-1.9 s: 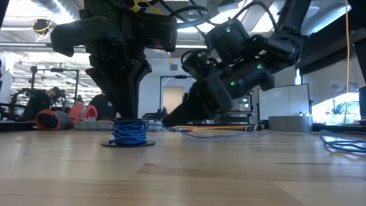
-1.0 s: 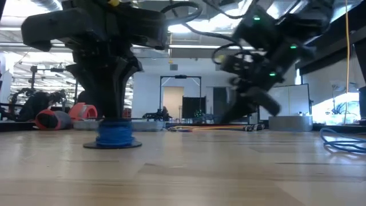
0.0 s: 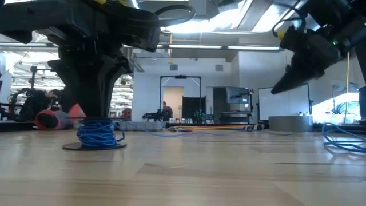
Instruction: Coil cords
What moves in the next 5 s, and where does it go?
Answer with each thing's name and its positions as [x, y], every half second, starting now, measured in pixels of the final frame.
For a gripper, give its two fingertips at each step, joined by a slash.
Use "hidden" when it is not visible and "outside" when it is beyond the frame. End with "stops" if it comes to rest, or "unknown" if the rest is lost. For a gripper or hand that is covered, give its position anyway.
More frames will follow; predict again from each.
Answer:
black spool: [95, 134] [96, 134] [96, 134] [96, 134] [99, 134] [110, 127] [88, 131] [65, 134] [63, 135] [72, 134] [74, 134]
blue cord: [214, 134] [215, 134] [215, 134] [215, 134] [218, 132] [222, 122] [213, 118] [200, 130] [198, 135] [203, 134] [204, 134]
robot's left gripper: [103, 123]/[100, 124] [104, 123]/[101, 124] [104, 123]/[101, 124] [104, 123]/[101, 124] [103, 123]/[100, 124] [101, 122]/[98, 123] [79, 125]/[75, 126] [65, 125]/[61, 125] [76, 125]/[72, 126] [82, 125]/[77, 125] [84, 125]/[79, 125]
robot's right gripper: [273, 89]/[271, 92] [223, 84]/[220, 86] [157, 111]/[157, 109] [136, 133]/[137, 130] [154, 133]/[154, 132] [228, 114]/[228, 114] [275, 108]/[275, 108] [279, 109]/[280, 108] [243, 78]/[241, 85] [204, 115]/[202, 115] [179, 138]/[175, 136]

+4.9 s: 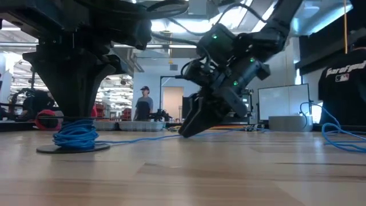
black spool: [74, 134] [76, 134] [75, 135] [65, 136] [68, 136] [68, 136] [68, 136] [68, 136] [68, 136] [69, 136] [75, 135]
robot's left gripper: [84, 125]/[79, 125] [85, 124]/[80, 125] [79, 124]/[74, 125] [76, 124]/[71, 125] [78, 124]/[73, 124] [78, 124]/[73, 124] [78, 124]/[73, 124] [78, 124]/[73, 124] [78, 124]/[73, 124] [80, 124]/[75, 124] [81, 124]/[76, 124]
robot's right gripper: [183, 136]/[179, 133] [179, 144]/[179, 144] [218, 131]/[218, 131] [274, 133]/[274, 133] [260, 130]/[259, 128] [243, 122]/[242, 121] [237, 121]/[235, 120] [220, 110]/[219, 110] [219, 129]/[216, 128] [219, 136]/[219, 136] [220, 133]/[220, 133]

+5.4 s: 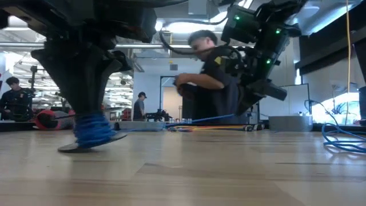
black spool: [91, 132] [162, 135] [233, 139] [275, 141] [275, 141] [275, 141] [275, 141] [276, 141] [276, 141] [257, 141] [233, 142]
blue cord: [215, 120] [245, 130] [274, 140] [291, 146] [291, 146] [290, 146] [290, 145] [292, 144] [295, 142] [285, 141] [273, 141]
robot's left gripper: [84, 123]/[80, 123] [76, 112]/[71, 112] [94, 110]/[90, 110] [170, 87]/[169, 87] [202, 94]/[203, 93] [219, 127]/[221, 128] [201, 144]/[203, 144] [201, 111]/[203, 110] [290, 87]/[296, 84] [253, 120]/[257, 120] [217, 116]/[219, 116]
robot's right gripper: [236, 115]/[235, 115] [273, 122]/[273, 122] [274, 126]/[274, 126] [287, 131]/[284, 126] [303, 116]/[296, 114] [322, 102]/[300, 101] [358, 138]/[329, 135] outside/[358, 106] outside outside outside

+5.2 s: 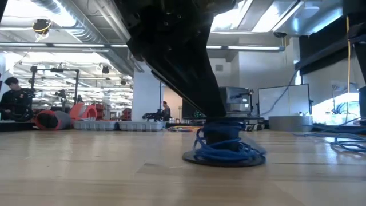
black spool: [224, 142] [224, 142] [224, 142] [224, 142] [217, 143] [197, 144] [177, 146] [171, 146] [169, 146] stops
blue cord: [268, 141] [269, 141] [270, 142] [269, 142] [260, 143] [246, 140] [233, 138] [230, 138] stops
robot's left gripper: [216, 117]/[218, 117] [218, 117]/[220, 117] [218, 117]/[220, 117] [219, 117]/[221, 117] [212, 120]/[214, 120] [176, 131]/[176, 131] [163, 137]/[162, 137] [165, 133]/[165, 133] [168, 132]/[167, 132] stops
robot's right gripper: outside outside/[352, 79] [261, 111]/[248, 105] [228, 134]/[222, 129] [247, 118]/[247, 118] [284, 99]/[284, 98] [298, 98]/[298, 98] [290, 102]/[290, 102] [277, 100]/[274, 96] [298, 65]/[280, 70] [250, 87]/[233, 86]

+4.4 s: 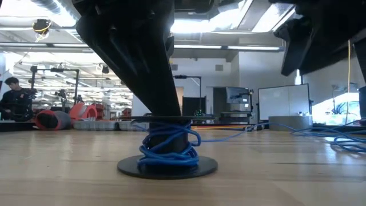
black spool: [168, 146] [168, 146] [168, 146] [170, 146] [171, 146] [194, 142] [222, 136] [224, 135] [219, 135] [196, 136] [167, 136]
blue cord: [229, 141] [229, 141] [229, 141] [230, 141] [230, 141] [249, 141] [272, 141] [274, 140] [271, 139] [259, 137] [242, 137]
robot's left gripper: [169, 132]/[168, 131] [169, 131]/[168, 131] [171, 131]/[170, 131] [176, 129]/[176, 128] [176, 129]/[176, 128] [149, 115]/[147, 114] [123, 101]/[121, 100] [227, 93]/[230, 92] [230, 105]/[233, 105] [190, 118]/[192, 119] [162, 98]/[163, 99]
robot's right gripper: [303, 71]/[285, 74] [258, 81]/[241, 82] [211, 129]/[205, 120] [213, 150]/[206, 145] [213, 151]/[212, 151] [238, 134]/[238, 134] [267, 127]/[267, 127] [271, 132]/[269, 129] [274, 134]/[270, 130] [276, 134]/[271, 129] [260, 107]/[253, 104]

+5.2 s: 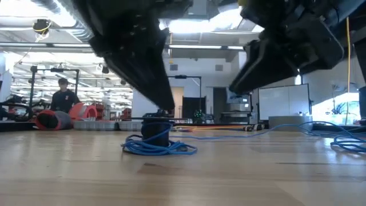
black spool: [156, 136] [154, 136] [154, 136] [155, 136] [155, 136] [154, 136] [141, 137] [126, 137] stops
blue cord: [236, 137] [235, 137] [235, 137] [235, 137] [235, 137] [234, 137] [226, 138] [216, 138] stops
robot's left gripper: [169, 105]/[171, 105] [159, 120]/[161, 120] [159, 121]/[161, 121] [160, 122]/[162, 122] [161, 122]/[163, 122] [161, 122]/[162, 123] [143, 114]/[143, 115] [122, 117]/[122, 117] [126, 114]/[126, 114] [131, 114]/[131, 114] [131, 114]/[131, 114]
robot's right gripper: [237, 92]/[232, 90] [203, 98]/[202, 96] [205, 129]/[202, 124] [201, 142]/[198, 136] [204, 146]/[200, 142] [207, 139]/[206, 139] [226, 117]/[226, 117] [256, 110]/[256, 110] [234, 93]/[233, 93] [170, 121]/[169, 117] [165, 144]/[165, 142]

